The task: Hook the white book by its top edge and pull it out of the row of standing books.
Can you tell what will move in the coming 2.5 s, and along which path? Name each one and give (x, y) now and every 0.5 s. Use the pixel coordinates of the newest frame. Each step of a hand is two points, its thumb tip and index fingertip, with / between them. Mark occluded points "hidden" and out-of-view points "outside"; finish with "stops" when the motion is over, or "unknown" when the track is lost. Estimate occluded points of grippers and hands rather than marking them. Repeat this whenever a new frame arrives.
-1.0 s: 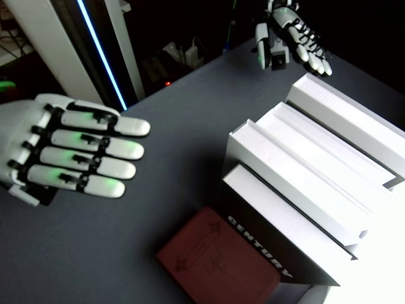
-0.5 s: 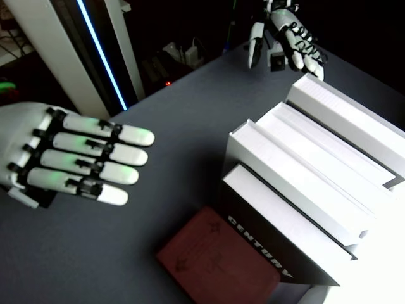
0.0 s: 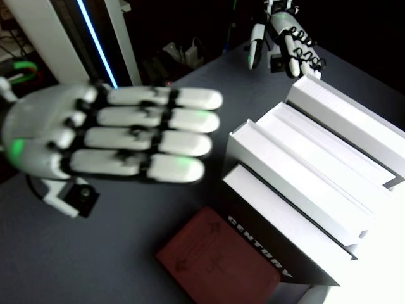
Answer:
white hardcover book: (288, 189) (288, 189) (279, 181) (244, 160) (240, 169) (225, 166)
left robot hand: (170, 114)/(221, 99) (200, 113)/(258, 125) (190, 97)/(249, 121) (145, 77)/(190, 98) (137, 99)/(164, 123) (134, 105)/(167, 130)
right robot hand: (251, 68)/(296, 75) (254, 69)/(294, 80) (255, 68)/(305, 74) (260, 66)/(315, 66) stops

